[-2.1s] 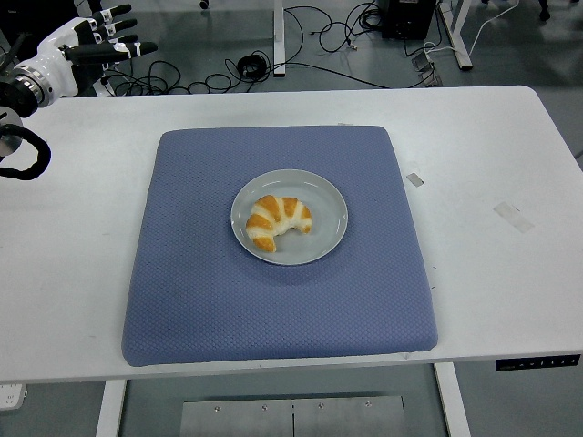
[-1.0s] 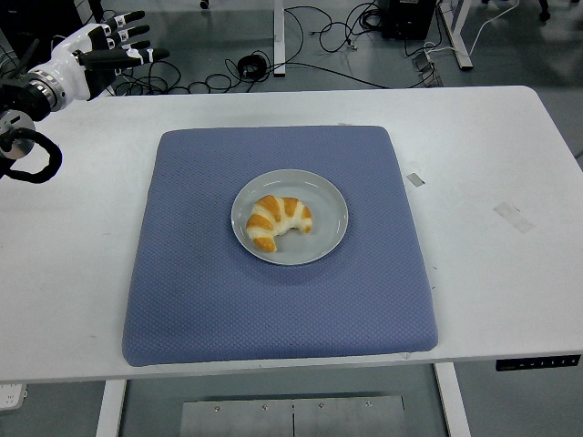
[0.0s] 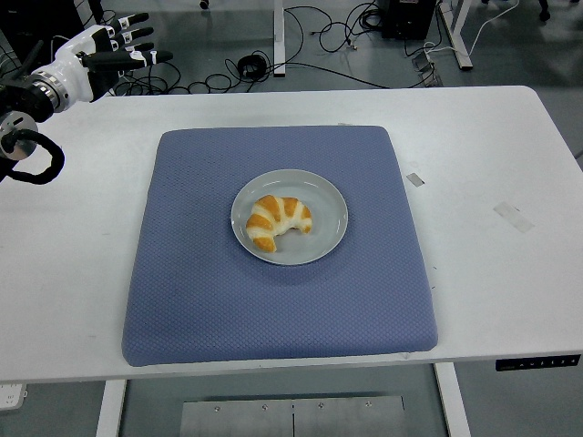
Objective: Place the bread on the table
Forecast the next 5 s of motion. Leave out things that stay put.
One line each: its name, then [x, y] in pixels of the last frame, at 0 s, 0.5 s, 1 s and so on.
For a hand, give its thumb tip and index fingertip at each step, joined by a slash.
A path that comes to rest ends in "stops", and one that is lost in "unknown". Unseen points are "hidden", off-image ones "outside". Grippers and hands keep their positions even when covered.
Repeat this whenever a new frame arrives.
black and white robot hand: [172, 56]/[148, 16] [211, 69]/[198, 17] [264, 112]/[269, 42] [274, 196]/[295, 128] [279, 217]/[301, 153] [278, 231]/[302, 167] [282, 234]/[302, 174] [286, 236]/[306, 186] [286, 233]/[304, 196] stops

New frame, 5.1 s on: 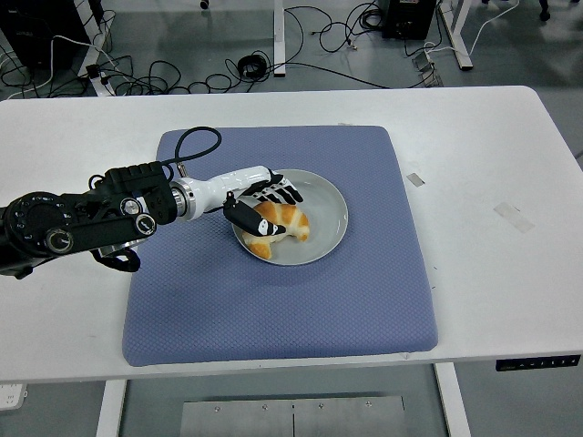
croissant bread: [274, 226] [270, 229] [264, 213] [232, 177] [199, 162] [182, 174] [180, 183] [180, 189] stops
black and white robot hand: [284, 230]/[302, 200] [279, 229]/[294, 208] [274, 212]/[287, 193] [242, 174]/[252, 155] [208, 158]/[216, 138] [191, 170]/[198, 151] [189, 179]/[196, 157] [189, 186]/[196, 160] [191, 189]/[193, 135] [198, 131]/[190, 74] [186, 48]/[172, 14]

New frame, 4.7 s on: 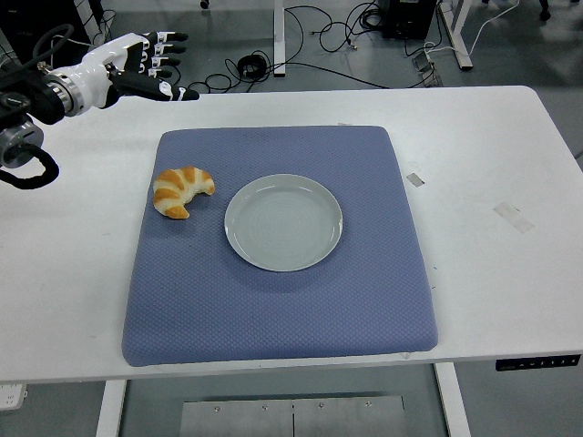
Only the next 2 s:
black and white robot hand: [198, 96]/[187, 36] [179, 21]/[165, 1] outside outside outside

